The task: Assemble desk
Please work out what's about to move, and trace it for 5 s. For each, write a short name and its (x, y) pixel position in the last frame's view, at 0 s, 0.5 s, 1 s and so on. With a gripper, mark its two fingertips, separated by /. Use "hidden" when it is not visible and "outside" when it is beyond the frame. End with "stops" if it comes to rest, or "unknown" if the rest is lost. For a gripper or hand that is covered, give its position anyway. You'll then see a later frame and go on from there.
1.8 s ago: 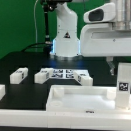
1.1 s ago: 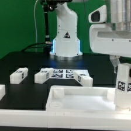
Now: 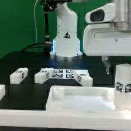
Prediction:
gripper: (114, 74)/outside (114, 75)/outside (116, 76)/outside (122, 75)/outside (120, 75)/outside (119, 75)/outside (122, 74)/outside (116, 73)/outside (114, 74)/outside (115, 75)/outside (116, 77)/outside

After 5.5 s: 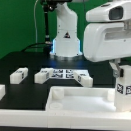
gripper: (121, 76)/outside (119, 76)/outside (119, 75)/outside (121, 75)/outside (118, 74)/outside (114, 74)/outside (113, 75)/outside (115, 76)/outside (122, 75)/outside (121, 75)/outside (120, 74)/outside

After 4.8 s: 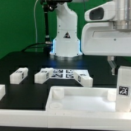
white table leg with marker tags: (124, 90) (124, 90) (124, 90) (124, 90) (124, 90) (124, 90) (124, 90) (125, 90) (125, 90) (122, 90) (114, 89)
white square tabletop: (88, 101) (88, 101) (88, 101) (88, 101) (88, 101) (88, 101) (88, 101) (88, 101) (88, 101) (87, 100) (83, 98)
gripper: (120, 75)/outside (121, 74)/outside (117, 73)/outside (113, 74)/outside (113, 75)/outside (117, 77)/outside (120, 77)/outside (124, 76)/outside (121, 76)/outside (117, 75)/(130, 76) (109, 74)/(122, 76)

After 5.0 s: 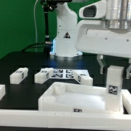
white table leg with marker tags: (114, 89) (118, 87) (120, 87) stops
gripper: (109, 74)/(122, 76) (104, 71)/outside (110, 56)/outside (110, 57)/outside (104, 59)/(127, 58) (101, 61)/(124, 60) (85, 68)/(105, 66) (85, 69)/(105, 67) (85, 71)/(102, 68) (84, 76)/(101, 72) (82, 75)/(99, 71)

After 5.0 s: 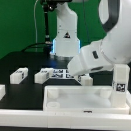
white table leg with marker tags: (120, 87) (118, 89) (118, 89) (118, 89) (117, 89) (117, 89) (108, 89) (103, 89) stops
white square tabletop: (84, 99) (84, 99) (84, 99) (83, 99) (82, 99) (83, 99) (74, 99) (69, 99) stops
gripper: (82, 75)/(99, 71) (80, 73)/(97, 69) (79, 76)/(96, 72) (79, 77)/(95, 73) (79, 78)/(95, 75) (80, 74)/(96, 71) (80, 69)/(97, 65) (81, 70)/(97, 66) (80, 76)/(96, 72) (79, 80)/(95, 76) (83, 79)/(91, 77)

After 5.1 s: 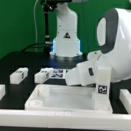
white table leg with marker tags: (84, 78) (82, 61) (79, 57) (75, 48) (73, 50) (69, 54) (64, 56) (62, 56) (57, 57) (49, 60) (46, 63)
gripper: (84, 79)/(91, 77) (81, 61)/(89, 59) (79, 58)/(87, 56) (72, 45)/(81, 43) (70, 47)/(79, 45) (63, 44)/(74, 43) (58, 44)/(69, 43) (57, 43)/(68, 42) (51, 42)/(63, 41) (44, 43)/(56, 43) (36, 51)/(48, 52)

